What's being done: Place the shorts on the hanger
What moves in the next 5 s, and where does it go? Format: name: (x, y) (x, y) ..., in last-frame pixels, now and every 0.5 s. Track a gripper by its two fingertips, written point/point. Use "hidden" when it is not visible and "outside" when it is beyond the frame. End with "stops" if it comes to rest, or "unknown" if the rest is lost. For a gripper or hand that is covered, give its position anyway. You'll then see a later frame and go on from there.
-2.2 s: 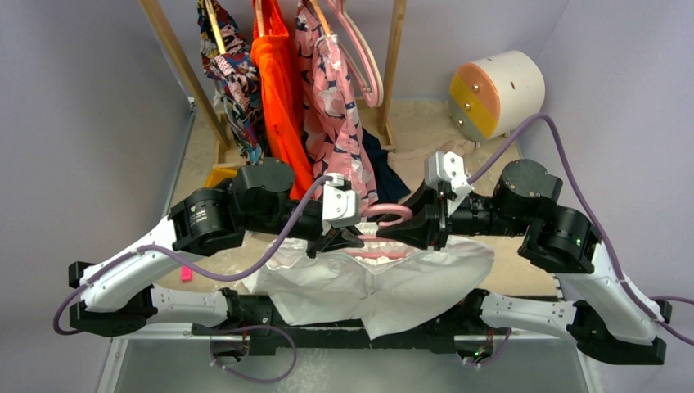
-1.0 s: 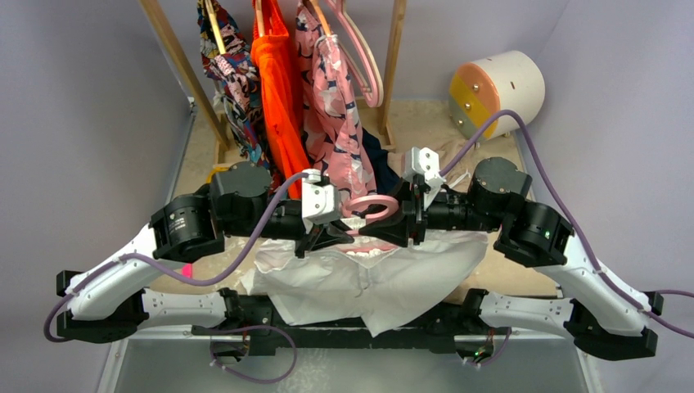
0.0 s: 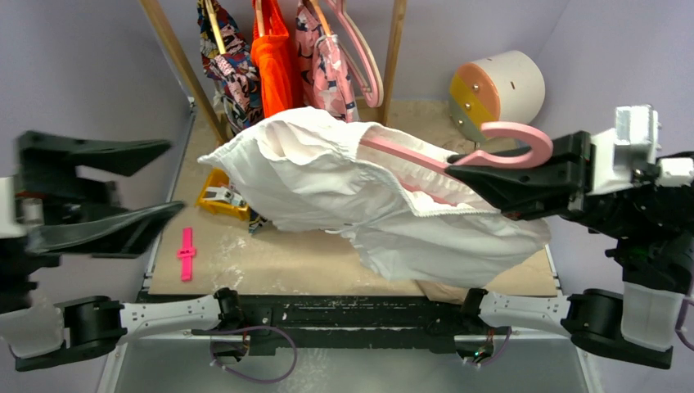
white shorts: (374, 199) (385, 221) (374, 223) (369, 231) (367, 218) (382, 247) (386, 260) stops
pink plastic hanger: (455, 177) (365, 174) (433, 193) (367, 177) (423, 193) (396, 214) (384, 224) (384, 227) (384, 228) (381, 229) (377, 228)
robot's left gripper: (173, 142)/(186, 194) (197, 144)/(212, 191) (189, 145)/(205, 191) (213, 147)/(230, 192) (215, 146)/(232, 191) (284, 166)/(298, 208) (357, 196)/(364, 233) (364, 205)/(368, 241) (370, 214)/(372, 244) (370, 224)/(371, 240) (370, 236)/(370, 238)
robot's right gripper: (438, 160)/(438, 160) (365, 160)/(365, 160) (431, 180)/(431, 180) (370, 167)/(370, 166) (384, 188)/(384, 188) (378, 207)/(378, 207) (377, 223)/(377, 222) (379, 225)/(379, 225) (378, 227)/(378, 227) (373, 229)/(373, 229) (370, 229)/(370, 228)

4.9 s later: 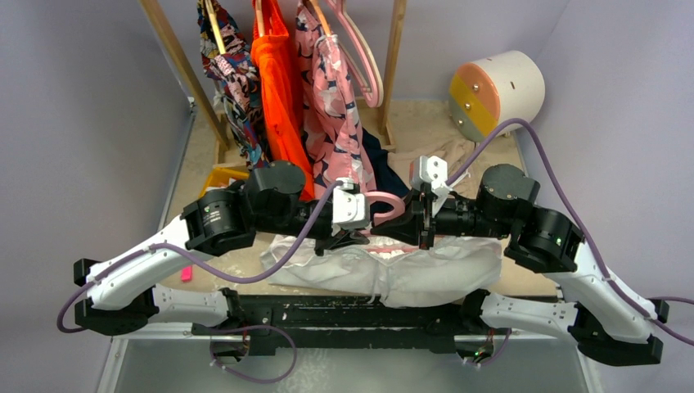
white shorts: (383, 264) (380, 263) (379, 262) (378, 262) (377, 262) (377, 262) (376, 262) (376, 262) (377, 262) (394, 250) (429, 234)
pink plastic hanger: (377, 228) (373, 227) (370, 227) (368, 227) (366, 229) (364, 230) (363, 230) (363, 230) (363, 228) (401, 206) (455, 183)
robot's left gripper: (371, 236)/(371, 237) (368, 235)/(368, 237) (364, 230)/(364, 232) (361, 237)/(361, 239) (359, 238)/(359, 239) (355, 239)/(355, 240) (357, 239)/(357, 240) (358, 240)/(358, 241) (358, 240)/(358, 242) (331, 199)/(338, 235) (284, 181)/(298, 217)
robot's right gripper: (372, 228)/(372, 228) (369, 228)/(369, 228) (376, 232)/(380, 212) (377, 229)/(382, 209) (402, 220)/(409, 196) (388, 227)/(393, 203) (362, 237)/(363, 221) (360, 237)/(361, 230) (359, 235)/(359, 235) (379, 219)/(379, 219) (458, 172)/(458, 172)

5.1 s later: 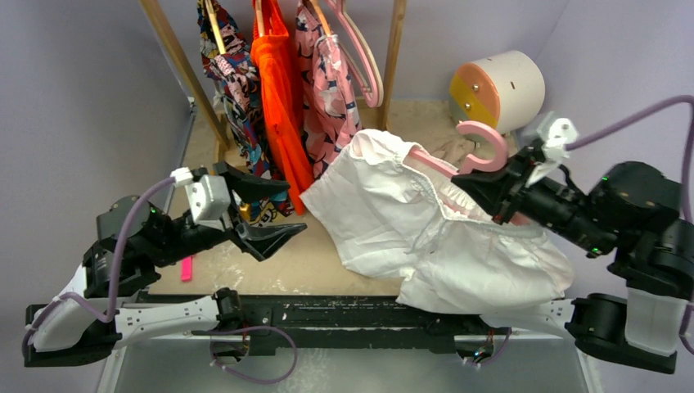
white shorts: (434, 232) (429, 241) (424, 225) (443, 180) (463, 151) (478, 117) (449, 158) (436, 175) (421, 190) (433, 182) (461, 118)
pink plastic hanger: (463, 180) (446, 181) (448, 156) (478, 95) (506, 85) (548, 50) (479, 87) (430, 98) (399, 126) (440, 112) (509, 46)
pink patterned shorts: (333, 114) (334, 113) (336, 111) (341, 105) (345, 105) (345, 105) (345, 105) (345, 105) (334, 112) stops
robot's left gripper: (294, 185)/(308, 220) (312, 201)/(326, 231) (311, 212)/(327, 233) (290, 222)/(309, 238) (285, 216)/(304, 230) (280, 213)/(301, 226) (272, 211)/(294, 221) (263, 209)/(285, 215) stops
robot's right gripper: (450, 174)/(450, 174) (437, 177)/(437, 177) (437, 146)/(437, 146) (488, 54)/(488, 54) (506, 76)/(506, 76) (528, 33)/(528, 33) (485, 76)/(485, 76) (424, 97)/(424, 97) (391, 129)/(391, 129) (439, 114)/(439, 114) (474, 50)/(474, 50)

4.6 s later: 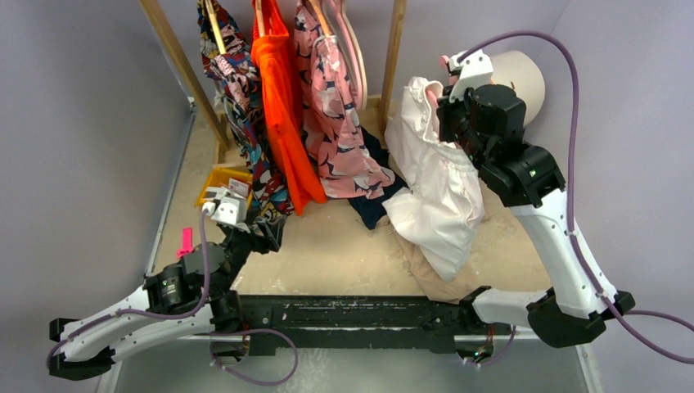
white shorts: (436, 180) (456, 126) (435, 167) (435, 175) (432, 172) (427, 161) (437, 156) (449, 151) (458, 151) (448, 161) (440, 165)
pink plastic hanger: (448, 110) (501, 56) (462, 100) (450, 107) (439, 102) (437, 80) (469, 81) (495, 76) (488, 65) (452, 95) (444, 95)
robot's right gripper: (442, 109)/(442, 109) (526, 29)/(526, 29) (444, 106)/(444, 106) (446, 98)/(446, 98) (429, 99)/(429, 99) (429, 75)/(429, 75) (434, 56)/(434, 56) (514, 66)/(514, 66) (475, 59)/(475, 59) (440, 103)/(440, 103) (435, 82)/(435, 82)

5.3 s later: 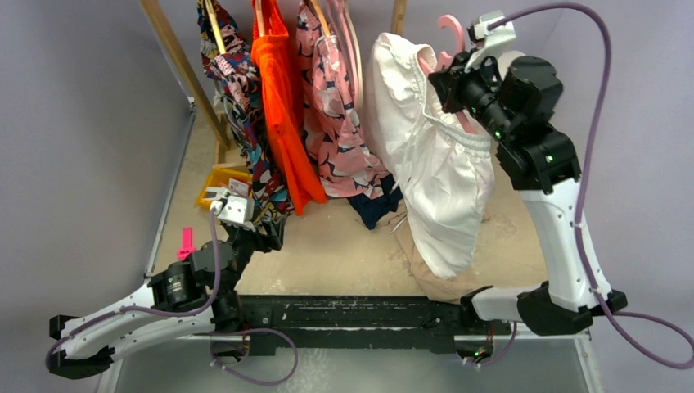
white shorts: (432, 152) (420, 144) (409, 109) (402, 111) (396, 113) (391, 112) (388, 110) (385, 106) stops
pink plastic hanger: (445, 80) (423, 63) (416, 30) (405, 29) (395, 27) (386, 24) (381, 22) (377, 18) stops
robot's right gripper: (435, 74)/(435, 74) (411, 55)/(411, 55) (403, 20)/(403, 20) (385, 32)/(385, 32) (381, 19)/(381, 19) (376, 12)/(376, 12) (371, 7)/(371, 7) (370, 1)/(370, 1) outside outside outside

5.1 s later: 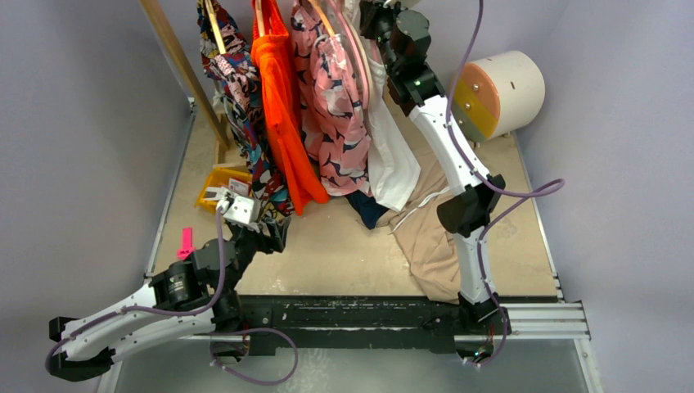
white shorts: (384, 104) (385, 106) (393, 110) (432, 140) (459, 214) (442, 236) (439, 233) (436, 232) (430, 225) (425, 220) (426, 228)
pink plastic hanger: (372, 17) (375, 22) (400, 39) (462, 88) (501, 191) (455, 196) (445, 187) (443, 186) (438, 181) (434, 178) (439, 188)
robot's left gripper: (265, 208)/(289, 215) (265, 208)/(288, 215) (261, 207)/(284, 214) (246, 184)/(269, 191) (306, 148)/(325, 169) (362, 151)/(377, 175) (382, 153)/(400, 173) (391, 159)/(401, 171) (382, 164)/(382, 164) (340, 154)/(348, 166) (367, 167)/(372, 177)
robot's right gripper: (364, 1)/(366, 1) (366, 7)/(366, 7) (396, 25)/(396, 25) (455, 84)/(455, 84) (465, 181)/(465, 181) (436, 193)/(436, 193) (426, 184)/(426, 184) (426, 184)/(426, 184) (426, 186)/(426, 186) (423, 178)/(423, 178) (422, 188)/(422, 188)

